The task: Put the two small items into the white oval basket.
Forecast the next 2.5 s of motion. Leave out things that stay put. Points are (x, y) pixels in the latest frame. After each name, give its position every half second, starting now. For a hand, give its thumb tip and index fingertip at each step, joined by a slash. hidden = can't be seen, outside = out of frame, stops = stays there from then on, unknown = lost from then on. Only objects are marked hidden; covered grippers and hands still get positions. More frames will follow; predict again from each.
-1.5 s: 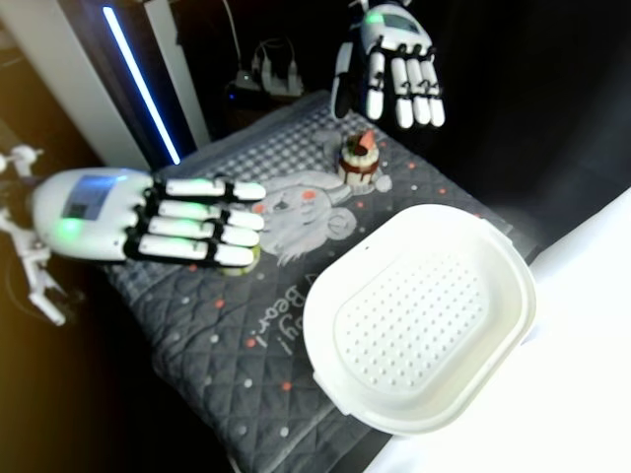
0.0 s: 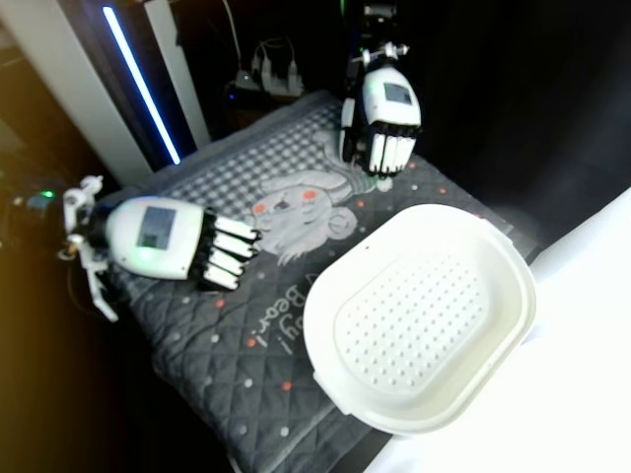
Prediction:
chocolate strawberry toy cake: (359, 161) (383, 133) (438, 178) (458, 230) (457, 248) (454, 255)
left robot hand: (223, 235)/(257, 236) (232, 227)/(271, 226) (323, 234)/(369, 239) (361, 243)/(429, 267) (363, 238)/(414, 255) (298, 189)/(343, 117)
right robot hand: (346, 161)/(374, 171) (356, 146)/(391, 144) (398, 188)/(466, 201) (393, 219)/(494, 267) (391, 177)/(512, 219) (393, 69)/(567, 66)

